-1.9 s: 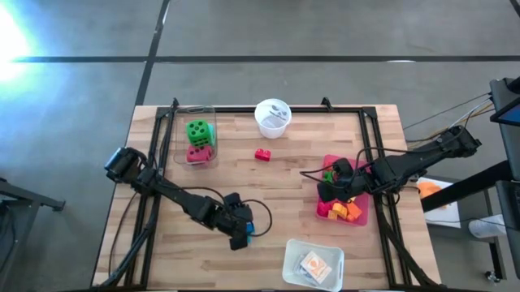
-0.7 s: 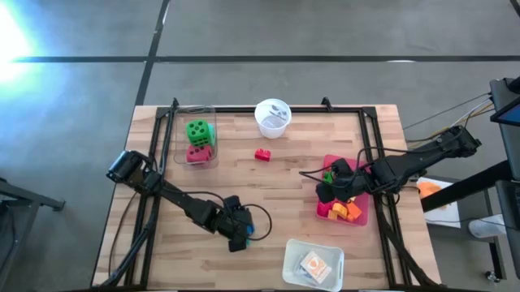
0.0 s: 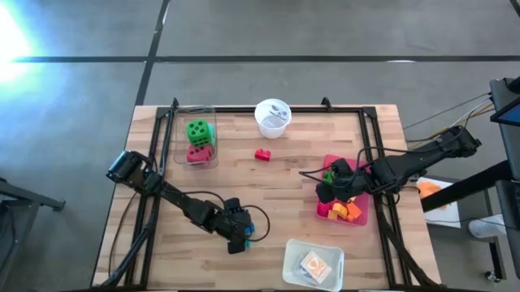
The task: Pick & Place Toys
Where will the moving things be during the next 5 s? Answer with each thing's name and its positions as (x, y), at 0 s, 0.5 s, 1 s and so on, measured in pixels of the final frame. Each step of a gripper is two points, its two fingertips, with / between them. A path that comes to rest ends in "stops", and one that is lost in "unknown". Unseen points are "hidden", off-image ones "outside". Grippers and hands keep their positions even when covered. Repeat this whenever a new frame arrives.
blue toy block: (248, 232) (248, 232) (249, 232) (253, 228) (258, 222) (258, 220) (256, 226) (254, 231) stops
robot's left gripper: (247, 220)/(249, 237) (246, 224)/(247, 235) (247, 227)/(248, 234) (249, 233)/(250, 239) (259, 221)/(259, 227) (257, 225)/(257, 229) (256, 232)/(253, 235) (254, 235)/(250, 238) stops
robot's right gripper: (317, 192)/(329, 187) (316, 192)/(329, 187) (316, 192)/(328, 187) (304, 202)/(311, 192) (300, 214)/(299, 198) (282, 225)/(279, 203) (262, 244)/(258, 220) (251, 249)/(246, 228) (249, 242)/(247, 232) (250, 247)/(246, 227) (249, 241)/(247, 231)

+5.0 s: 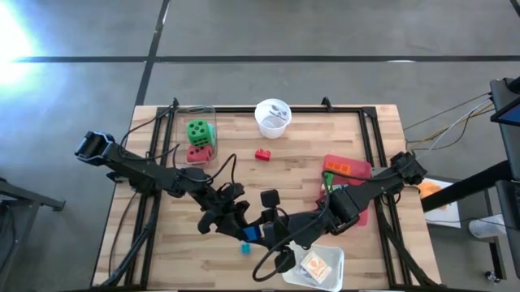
blue toy block: (252, 233) (253, 232) (271, 215) (307, 181) (332, 170) hidden hidden hidden hidden hidden hidden
robot's left gripper: (252, 237)/(247, 240) (257, 233)/(244, 242) (256, 229)/(245, 240) (246, 220)/(241, 235) (245, 221)/(241, 236) (244, 217)/(242, 233) (243, 217)/(241, 234) (244, 214)/(243, 230) stops
robot's right gripper: (249, 241)/(247, 231) (249, 240)/(248, 230) (268, 225)/(267, 216) (304, 186)/(306, 178) (329, 175)/(333, 170) (340, 184)/(346, 182) (342, 182)/(349, 181) (339, 178)/(345, 178) stops

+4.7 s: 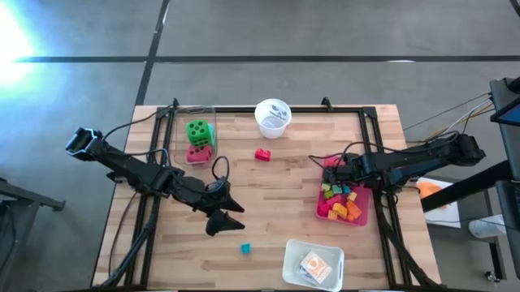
robot's left gripper: (244, 212)/(244, 228) (244, 212)/(244, 228) (244, 212)/(244, 228) (244, 212)/(244, 228) (244, 212)/(244, 228) (241, 211)/(241, 231) (243, 220)/(244, 242) (243, 227)/(244, 248) (242, 233)/(242, 256) (244, 235)/(244, 258) (247, 238)/(247, 261)
robot's right gripper: (338, 180)/(344, 181) (337, 180)/(343, 181) (336, 181)/(343, 182) (332, 181)/(345, 182) (330, 182)/(344, 182) (331, 181)/(346, 179) (323, 186)/(336, 181) (317, 192)/(329, 187) (313, 200)/(325, 194) (308, 205)/(320, 198) (306, 205)/(318, 198)

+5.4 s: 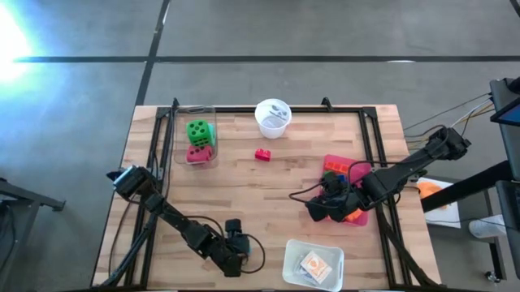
teal toy block: hidden hidden (251, 237) (255, 229) (259, 221) (255, 231) (253, 234) (252, 236) (253, 236) (254, 235) (265, 226)
robot's left gripper: (247, 242)/(247, 257) (247, 245)/(247, 253) (254, 235)/(255, 243) (259, 220)/(259, 227) (263, 225)/(261, 229) (259, 234)/(256, 238) (257, 237)/(253, 241) (257, 237)/(252, 242) (255, 240)/(251, 245) (260, 235)/(247, 248) (257, 233)/(244, 246)
robot's right gripper: (306, 205)/(318, 198) (306, 206)/(317, 199) (294, 219)/(299, 205) (287, 227)/(287, 207) (274, 236)/(275, 211) (261, 250)/(259, 223) (252, 256)/(249, 229) (249, 246)/(248, 232) (247, 241)/(246, 234) (249, 242)/(248, 234) (262, 233)/(262, 226)

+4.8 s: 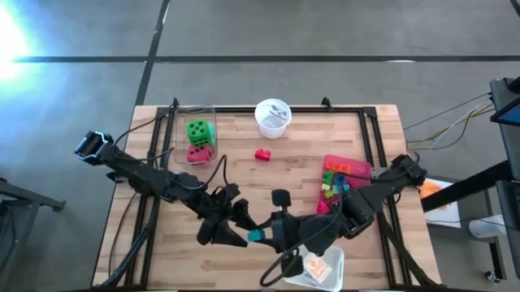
teal toy block: (255, 235) (279, 211) (311, 183) (333, 172) (336, 182) hidden hidden hidden hidden hidden hidden
robot's left gripper: (260, 234)/(246, 247) (252, 226)/(243, 240) (252, 225)/(242, 240) (252, 224)/(243, 240) (252, 224)/(243, 240) (252, 222)/(245, 238) (252, 222)/(245, 238) (253, 221)/(246, 236) stops
robot's right gripper: (254, 239)/(253, 232) (276, 218)/(276, 211) (308, 185)/(310, 179) (336, 170)/(339, 168) (343, 193)/(347, 193) (345, 199)/(349, 198) (345, 198)/(349, 197) (343, 199)/(347, 198) (345, 201)/(349, 200) (345, 201)/(349, 200) (342, 204)/(346, 203)

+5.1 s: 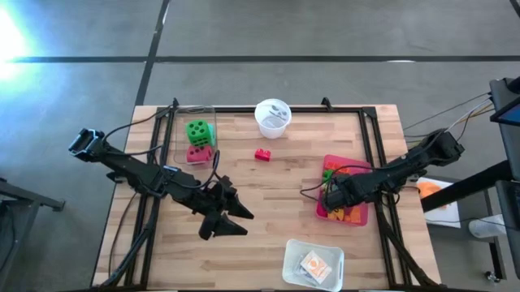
robot's left gripper: (254, 219)/(247, 234) (254, 219)/(247, 234) (254, 218)/(247, 234) (254, 214)/(250, 229) (248, 194)/(255, 206) (241, 155)/(255, 163) (252, 149)/(263, 162) (258, 148)/(264, 165) (254, 150)/(259, 167) (258, 148)/(262, 166) (263, 148)/(264, 165)
robot's right gripper: (341, 204)/(346, 203) (340, 204)/(347, 203) (337, 206)/(351, 203) (335, 207)/(351, 201) (334, 204)/(350, 196) (324, 196)/(340, 189) (319, 193)/(336, 186) stops

